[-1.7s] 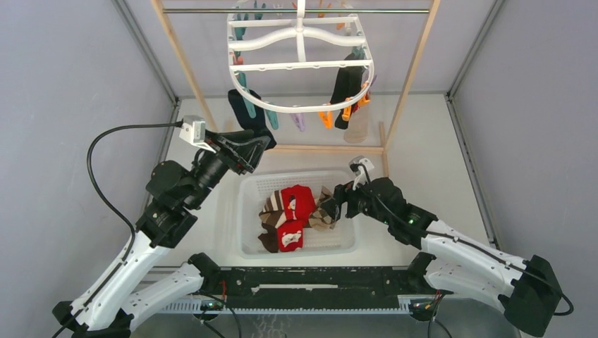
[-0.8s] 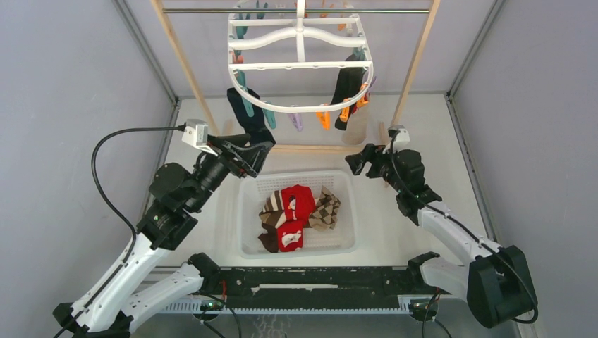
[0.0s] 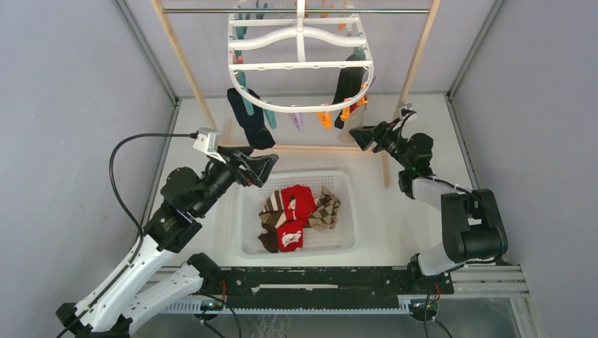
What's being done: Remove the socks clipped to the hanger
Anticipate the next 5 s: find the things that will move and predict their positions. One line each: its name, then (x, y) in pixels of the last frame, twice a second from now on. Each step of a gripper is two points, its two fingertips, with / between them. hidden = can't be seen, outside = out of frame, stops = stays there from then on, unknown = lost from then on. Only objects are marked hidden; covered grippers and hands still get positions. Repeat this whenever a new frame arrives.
beige reindeer sock: (353, 119) (343, 124) (334, 130) (333, 137) (333, 141) (333, 144) (338, 145) (337, 147) (333, 150) (316, 151) (296, 153)
black sock: (348, 92) (349, 94) (351, 97) (359, 107) (356, 113) (350, 119) (354, 115) (357, 113) (360, 111) (351, 117) (338, 128)
robot's left gripper: (254, 147)/(275, 154) (254, 155)/(276, 161) (254, 155)/(275, 162) (254, 157)/(275, 164) (268, 163)/(288, 169) (274, 162)/(291, 170) (272, 163)/(288, 174) (290, 173)/(305, 187) (288, 172)/(303, 186) (276, 169)/(293, 183) (255, 170)/(276, 181)
robot's right gripper: (351, 129)/(363, 127) (344, 136)/(346, 135) (334, 146)/(334, 146) (326, 161)/(326, 161) (321, 169)/(321, 169) (324, 170)/(324, 170) (332, 172)/(332, 172) (321, 175)/(321, 175) (321, 180)/(321, 180) (306, 185)/(306, 185) (274, 188)/(274, 188)

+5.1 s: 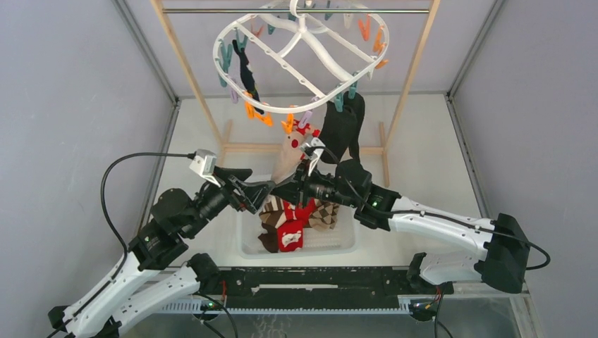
beige reindeer sock: (293, 154) (295, 156) (298, 158) (306, 157) (311, 158) (314, 158) (316, 158) (318, 159) (309, 157) (299, 157) (303, 158)
black sock: (336, 130) (329, 133) (326, 134) (332, 130) (340, 126) (340, 125) (340, 125) (340, 124) (321, 130) (310, 130) (321, 131)
robot's left gripper: (254, 170)/(274, 181) (256, 165)/(277, 175) (267, 147)/(290, 157) (275, 132)/(299, 143) (286, 126)/(308, 142) (306, 118)/(323, 141) (312, 116)/(331, 134) (301, 111)/(322, 127) (277, 111)/(301, 126) (272, 116)/(296, 132) (278, 114)/(296, 128)
robot's right gripper: (270, 191)/(270, 191) (277, 193)/(277, 193) (294, 189)/(294, 189) (302, 189)/(302, 189) (305, 189)/(305, 189) (307, 189)/(307, 189) (310, 189)/(310, 189) (316, 189)/(316, 189) (312, 192)/(312, 192) (308, 194)/(308, 194) (308, 194)/(308, 194)

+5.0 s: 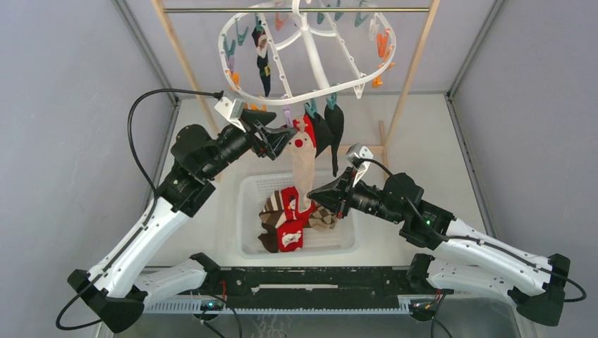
beige reindeer sock: (303, 158) (308, 159) (311, 160) (310, 161) (301, 160) (294, 158) (290, 156) (288, 155) (285, 155) (285, 149) (284, 146)
black sock: (320, 132) (331, 128) (336, 125) (332, 129) (318, 130) (315, 134) (317, 135) (322, 133) (326, 132) (325, 131) (321, 131)
robot's left gripper: (276, 114)/(295, 128) (289, 115)/(303, 129) (301, 119)/(313, 131) (298, 114)/(311, 126) (285, 109)/(301, 122) (261, 128)/(279, 140) (256, 160)/(274, 171) (260, 165)/(277, 176) (246, 171)/(268, 181) (241, 174)/(262, 184) (255, 178)/(276, 188)
robot's right gripper: (308, 194)/(308, 194) (308, 195)/(308, 195) (308, 196)/(308, 196) (308, 196)/(308, 196) (307, 196)/(307, 196) (298, 197)/(298, 197) (282, 184)/(282, 184) (269, 182)/(269, 182) (265, 184)/(265, 184) (268, 176)/(268, 176) (267, 167)/(267, 167)

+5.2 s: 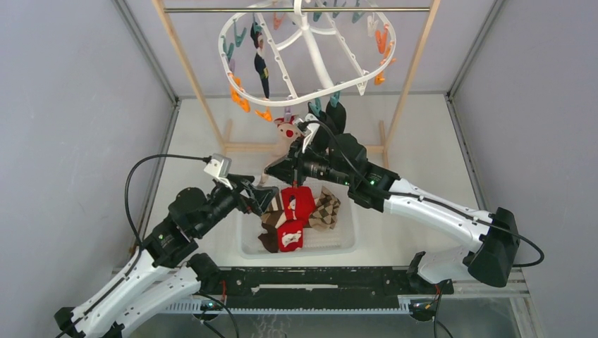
beige reindeer sock: (283, 146) (282, 146) (280, 143) (278, 140) (274, 140) stops
black sock: (320, 132) (316, 133) (313, 133) (311, 133) (308, 134) (305, 134) (301, 134) (301, 130) stops
robot's left gripper: (256, 177)/(277, 187) (261, 178)/(268, 181) (263, 178)/(263, 178) (256, 172)/(256, 172) (252, 166)/(252, 166) (254, 168)/(254, 168) (255, 169)/(255, 169) (255, 169)/(256, 169) stops
robot's right gripper: (266, 170)/(266, 170) (264, 178)/(264, 178) (265, 178)/(268, 175) (285, 150)/(292, 143) (289, 127)/(296, 118) (272, 126)/(281, 114) (262, 117)/(275, 106) (271, 111)/(283, 100) (268, 112)/(281, 101) (266, 111)/(279, 99) (265, 107)/(275, 99)

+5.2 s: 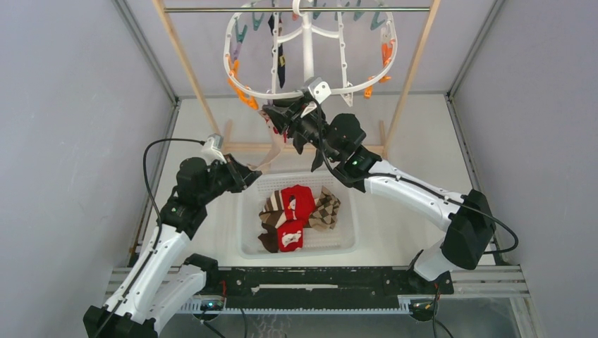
beige reindeer sock: (273, 143) (265, 161) (263, 172) (265, 179) (267, 190) (268, 205) stops
black sock: (300, 129) (300, 130) (299, 130) (310, 129) (330, 125) (346, 115) (349, 105) (355, 98) (350, 104) (346, 103) (337, 112)
white round clip hanger: (309, 48) (309, 48) (309, 48) (308, 50) (305, 54) (300, 55) stops
robot's left gripper: (259, 172)/(260, 172) (259, 172)/(259, 172) (258, 169)/(259, 169) (258, 172)/(259, 173) (262, 180)/(264, 180) (258, 185)/(271, 183) (257, 185)/(272, 183) (258, 186)/(273, 183) (258, 187)/(273, 184) (258, 187)/(274, 184) (261, 179)/(275, 177)
robot's right gripper: (266, 104)/(273, 99) (267, 103)/(272, 99) (264, 106)/(272, 100) (269, 122)/(284, 110) (272, 152)/(288, 136) (297, 154)/(313, 139) (347, 131)/(366, 124) (360, 121)/(377, 118) (351, 118)/(366, 115) (343, 112)/(343, 112) (331, 123)/(331, 123)

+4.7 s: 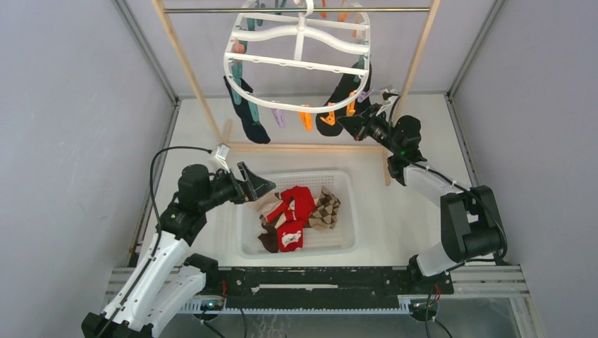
black sock: (340, 106) (334, 118) (323, 141) (313, 146) (308, 148) (307, 150) (306, 151) stops
robot's left gripper: (258, 187)/(274, 184) (270, 171)/(283, 171) (285, 159)/(295, 162) (296, 158)/(303, 163) (304, 162)/(305, 163) (304, 164)/(304, 164) (300, 169)/(300, 169) stops
robot's right gripper: (337, 117)/(337, 117) (323, 135)/(323, 135) (312, 160)/(312, 160) (308, 166)/(308, 166) (308, 166)/(308, 166) (308, 167)/(311, 165) (311, 169)/(322, 156) (317, 142)/(335, 125) (308, 126)/(326, 108) (300, 124)/(313, 108) (291, 118)/(306, 104)

